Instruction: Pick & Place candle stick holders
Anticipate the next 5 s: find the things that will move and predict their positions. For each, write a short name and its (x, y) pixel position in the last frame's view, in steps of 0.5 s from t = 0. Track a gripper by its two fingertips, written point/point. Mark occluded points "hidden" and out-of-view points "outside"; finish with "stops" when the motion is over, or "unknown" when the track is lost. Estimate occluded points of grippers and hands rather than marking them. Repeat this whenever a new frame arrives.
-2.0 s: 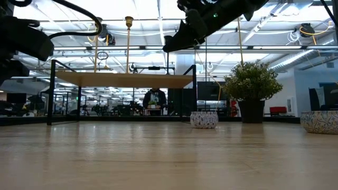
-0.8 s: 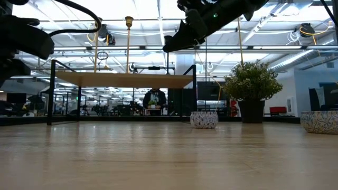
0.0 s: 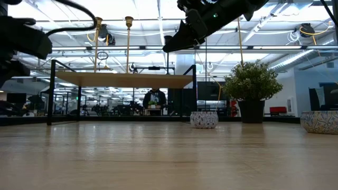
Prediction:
pink patterned round candle tin: hidden hidden (39, 62) (82, 45) (85, 58) (82, 65) (84, 67) stops
robot's left gripper: outside outside (47, 69)/(47, 69) (82, 44)/(83, 44) (79, 54)/(80, 54) (79, 65)/(79, 65) (78, 67)/(79, 67) (78, 64)/(82, 67) (76, 49)/(81, 50) (86, 27)/(89, 25) (86, 47)/(87, 44)
robot's right gripper: (167, 50)/(168, 50) (167, 50)/(168, 50) (164, 45)/(165, 45) (164, 45)/(165, 46) (164, 45)/(165, 46) (164, 45)/(165, 46) (164, 45)/(165, 46) (164, 45)/(165, 46) (165, 47)/(167, 48) (188, 70)/(187, 70) (213, 91)/(214, 89)

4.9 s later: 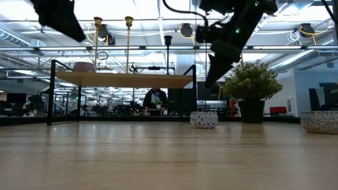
white and purple patterned candle tin: (204, 120) (204, 120) (207, 115) (201, 108) (185, 85) (165, 51) (151, 44) (139, 56) (131, 65) stops
robot's left gripper: (83, 42)/(85, 40) (95, 45)/(94, 40) (95, 46)/(94, 41) (95, 46)/(94, 41) (95, 46)/(94, 42) (95, 46)/(94, 42) (99, 46)/(98, 42) (102, 47)/(100, 43) (102, 47)/(99, 43) (102, 47)/(99, 43) (100, 49)/(97, 45)
robot's right gripper: (210, 86)/(211, 84) (207, 103)/(209, 102) (213, 110)/(214, 109) (209, 107)/(209, 107) (188, 83)/(188, 83) (164, 44)/(164, 44) (149, 34)/(149, 34) (138, 52)/(138, 52) (138, 61)/(138, 60) (137, 60)/(137, 60) (136, 63)/(136, 63)

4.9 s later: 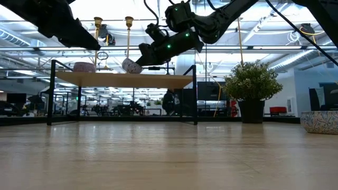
blue and orange patterned candle tin: (324, 122) (324, 122) (324, 122) (324, 122) (324, 122) (324, 122) (323, 122) (324, 119) (285, 89) (223, 49) (181, 36)
robot's left gripper: (100, 48)/(97, 44) (100, 49)/(97, 46) (100, 49)/(97, 46) (98, 49)/(95, 44) (96, 46)/(92, 41) (97, 46)/(94, 41) (98, 45)/(95, 40) (98, 45)/(95, 40) (98, 45)/(95, 40) (100, 44)/(97, 40) (103, 39)/(102, 35)
robot's right gripper: (138, 64)/(138, 63) (135, 62)/(137, 62) (132, 53)/(135, 53) (146, 23)/(147, 23) (200, 24)/(195, 28) (273, 60)/(265, 67) (322, 108)/(315, 109) (315, 109)/(314, 109) (268, 81)/(268, 82) (216, 48)/(216, 48) (180, 34)/(180, 34)

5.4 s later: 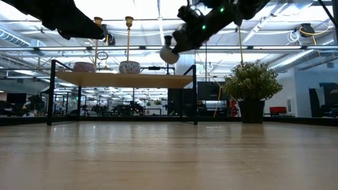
blue and orange patterned candle tin: (170, 55) (169, 68) (169, 68) (167, 69) stops
robot's left gripper: (104, 37)/(103, 33) (104, 37)/(102, 33) (103, 37)/(102, 33) (103, 37)/(102, 33) (104, 36)/(102, 32) (109, 39)/(110, 36) (123, 49)/(125, 46) (129, 52)/(130, 52) (134, 61)/(134, 61) (132, 64)/(132, 64) (128, 38)/(128, 38)
robot's right gripper: (174, 50)/(174, 50) (174, 66)/(174, 66) (173, 66)/(175, 65) (172, 65)/(175, 64) (169, 61)/(172, 60) (161, 36)/(163, 34) (179, 36)/(179, 36) (190, 37)/(190, 37) stops

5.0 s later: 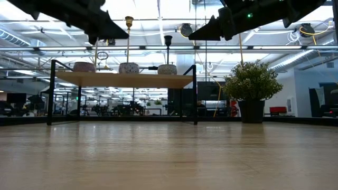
robot's left gripper: (128, 38)/(128, 38) (121, 35)/(122, 34) (119, 34)/(119, 34) (101, 24)/(101, 23) (85, 30)/(85, 29) (80, 33)/(80, 33) (72, 35)/(71, 35) (68, 37)/(67, 36) (70, 36)/(69, 36) stops
robot's right gripper: (191, 36)/(191, 36) (190, 33)/(190, 33) (189, 31)/(189, 31) (202, 23)/(202, 23) (233, 29)/(233, 29) (251, 31)/(251, 31) (255, 38)/(255, 38) stops

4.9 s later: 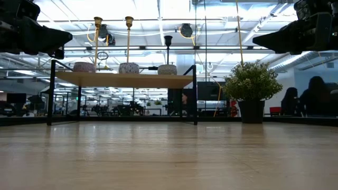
robot's right gripper: (255, 36)/(255, 36) (255, 36)/(255, 36) (255, 36)/(255, 36) (255, 39)/(255, 39) (257, 32)/(257, 32) (262, 21)/(262, 21) (257, 44)/(257, 44) stops

